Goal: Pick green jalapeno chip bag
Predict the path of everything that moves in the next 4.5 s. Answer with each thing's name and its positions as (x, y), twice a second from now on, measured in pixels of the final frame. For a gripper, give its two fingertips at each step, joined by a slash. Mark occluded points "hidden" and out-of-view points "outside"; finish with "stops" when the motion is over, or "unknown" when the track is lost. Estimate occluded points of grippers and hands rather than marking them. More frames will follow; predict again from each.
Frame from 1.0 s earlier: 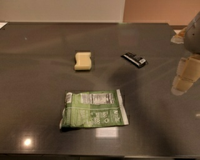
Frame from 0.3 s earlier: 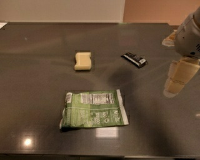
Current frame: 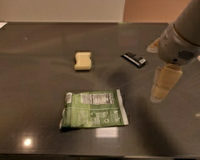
green jalapeno chip bag: (94, 109) (94, 109) (94, 109) (94, 109) (94, 109) (93, 110) (91, 111) (89, 112) (89, 109) (89, 87)
robot gripper: (155, 101)/(148, 50) (134, 110)/(126, 60) (116, 120)/(108, 71) (103, 131)/(95, 82) (96, 134)/(89, 88) (92, 132)/(87, 93) (90, 125)/(87, 100) (88, 118)/(87, 106) (89, 112)/(87, 105) (89, 91)/(87, 84)

